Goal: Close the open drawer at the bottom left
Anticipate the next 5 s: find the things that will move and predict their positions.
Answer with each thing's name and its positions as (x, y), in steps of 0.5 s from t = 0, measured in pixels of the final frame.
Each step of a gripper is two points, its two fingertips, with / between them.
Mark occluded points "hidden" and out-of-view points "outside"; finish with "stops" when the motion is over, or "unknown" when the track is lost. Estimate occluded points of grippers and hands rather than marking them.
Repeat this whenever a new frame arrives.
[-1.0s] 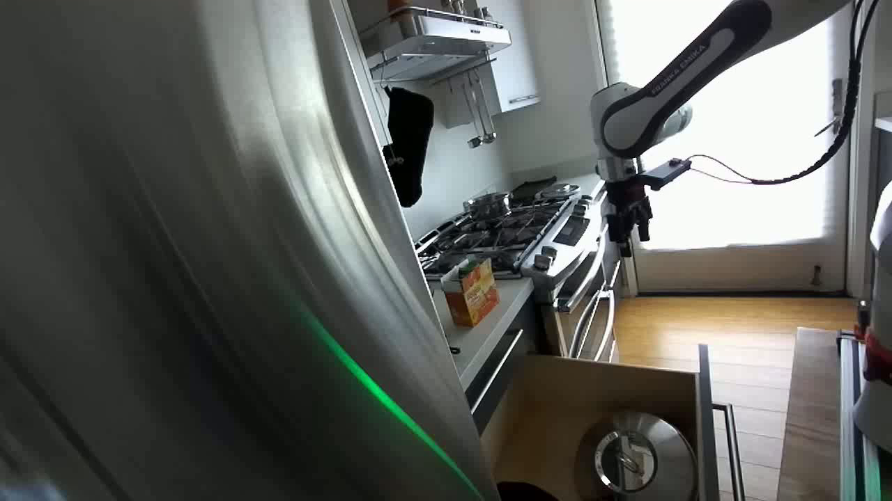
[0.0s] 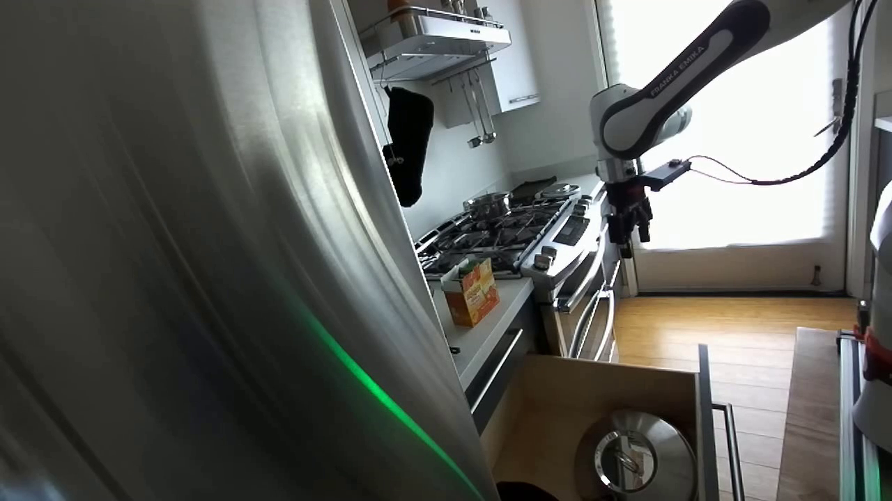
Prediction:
wooden drawer with dark gray front: (608, 440) (608, 440) (608, 440) (608, 440) (608, 440) (608, 440) (608, 440) (608, 440) (599, 438) (573, 436) (548, 432)
large steel pan with stacked lids: (637, 463) (637, 463) (637, 463) (637, 463) (637, 463) (637, 463) (637, 463) (637, 463) (627, 461) (595, 455) (557, 449)
gripper: (645, 242)/(628, 258) (680, 283)/(668, 301) (704, 308)/(699, 330) (712, 318)/(710, 341) (707, 320)/(706, 343) (718, 344)/(717, 370) (730, 366)/(729, 381) (717, 380)/(717, 380) (708, 379)/(708, 380) (668, 378)/(668, 378) (620, 376)/(620, 376)

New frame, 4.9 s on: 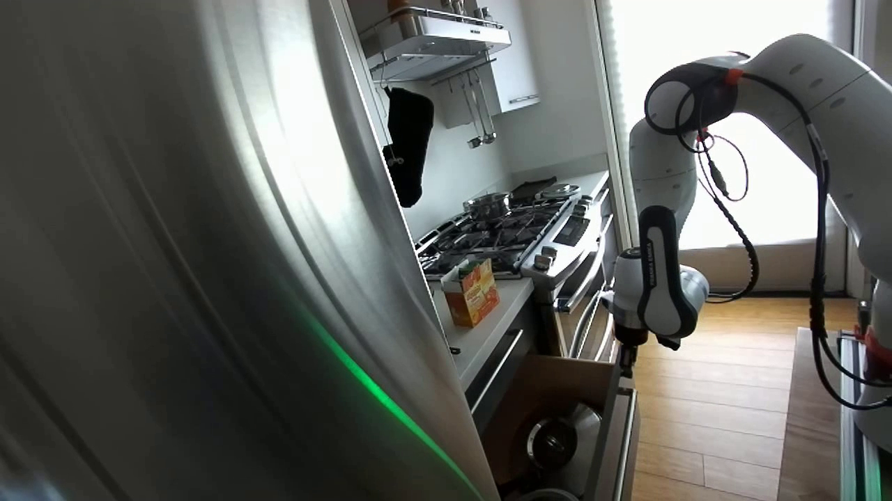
wooden drawer with dark gray front: (551, 433) (530, 428) (519, 424) (516, 424) (513, 423) stops
large steel pan with stacked lids: (562, 449) (527, 443) hidden hidden hidden hidden hidden hidden hidden hidden hidden
gripper: (626, 376)/(626, 376) (595, 370)/(595, 370) (595, 371)/(595, 371) (572, 365)/(572, 365) (555, 368)/(555, 368) (545, 369)/(545, 369) (536, 367)/(536, 368) (528, 370)/(528, 370) (533, 374)/(533, 375) (559, 362)/(557, 369) (573, 331)/(567, 350)

